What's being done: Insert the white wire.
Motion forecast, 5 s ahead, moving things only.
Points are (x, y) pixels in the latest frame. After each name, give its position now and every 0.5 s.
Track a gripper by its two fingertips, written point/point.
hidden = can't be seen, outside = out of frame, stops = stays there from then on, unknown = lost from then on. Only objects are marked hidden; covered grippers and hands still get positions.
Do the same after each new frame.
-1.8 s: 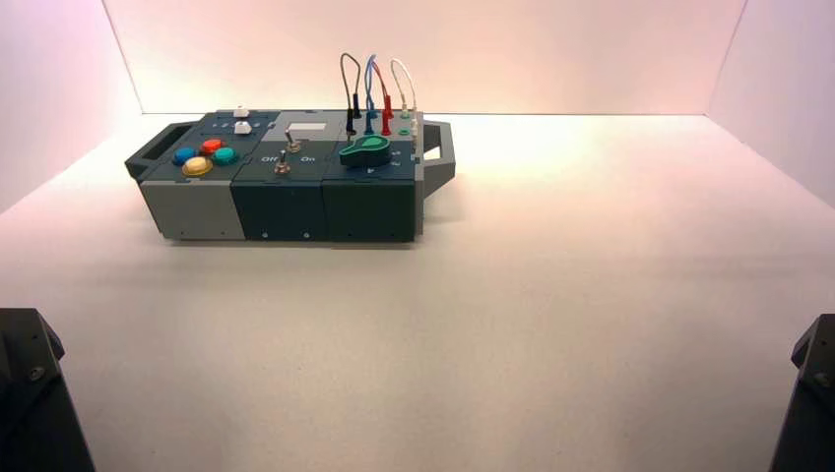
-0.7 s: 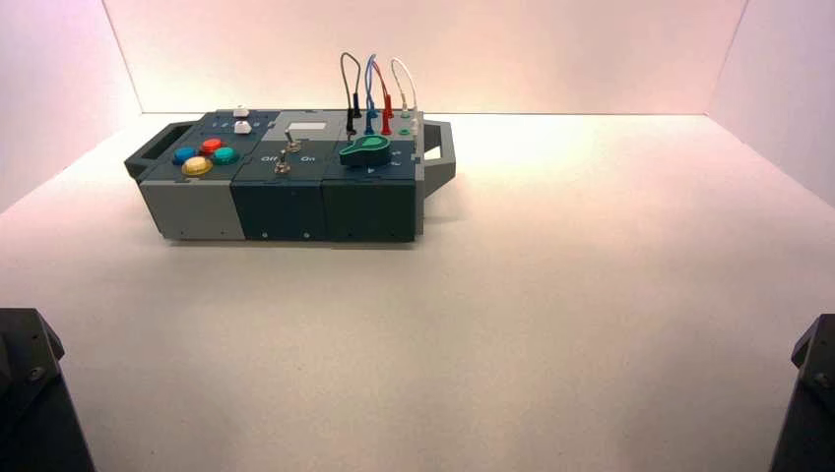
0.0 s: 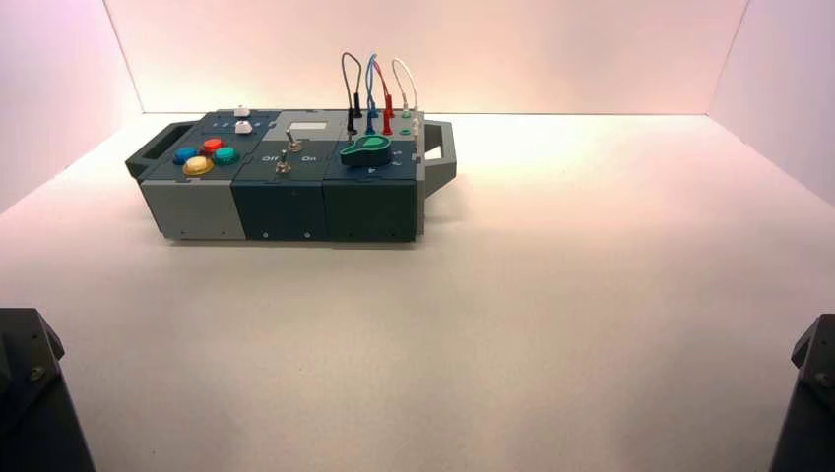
robot's left gripper: outside outside outside outside stops
robot's right gripper: outside outside outside (487, 4)/outside (425, 61)/(498, 42) (392, 102)/(462, 81) (382, 119)/(450, 96) (378, 127)/(441, 106) (404, 122)/(415, 118) (403, 97)/(409, 95) (405, 97)/(411, 96)

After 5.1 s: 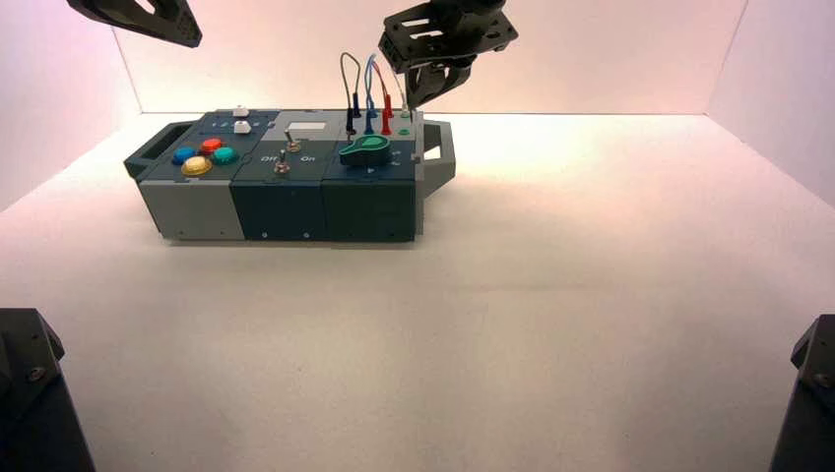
robot's right gripper: (403, 96)/(410, 94) (396, 115)/(402, 113) (397, 113)/(402, 112) (403, 109)/(403, 109) (408, 99)/(408, 99) (412, 98)/(413, 97) (383, 92)/(454, 75) (376, 95)/(446, 78) (373, 111)/(441, 92) (371, 119)/(434, 101) (381, 121)/(423, 108)

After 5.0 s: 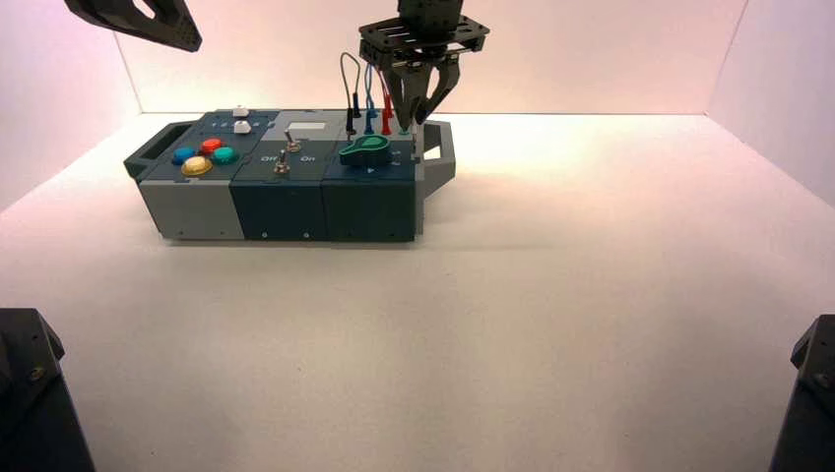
robot's right gripper: (381, 121)/(423, 108) (384, 116)/(421, 104) (405, 110)/(411, 108) (400, 93)/(407, 91) (392, 77)/(399, 75) (390, 83)/(396, 81) (391, 91)/(397, 89) (391, 100)/(397, 98) (391, 102)/(397, 100) stops

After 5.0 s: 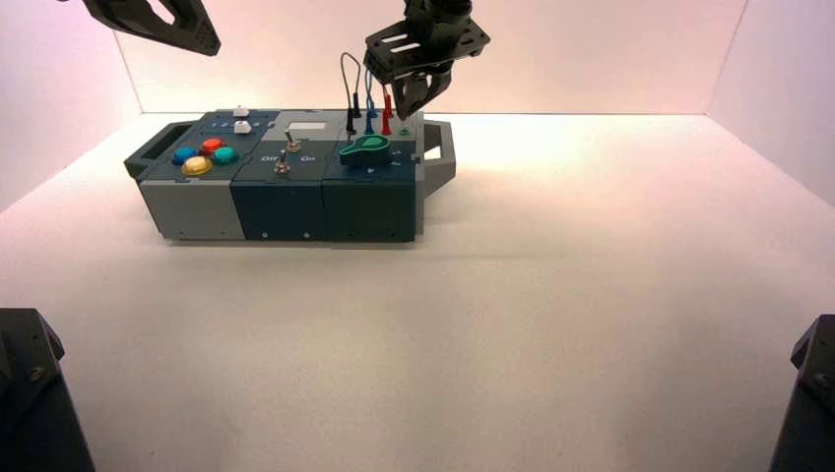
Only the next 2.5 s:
robot's right gripper: (394, 108)/(400, 105) (395, 122)/(401, 119) (388, 139)/(431, 121) (398, 94)/(444, 78) (421, 55)/(470, 40) (455, 30)/(506, 14)

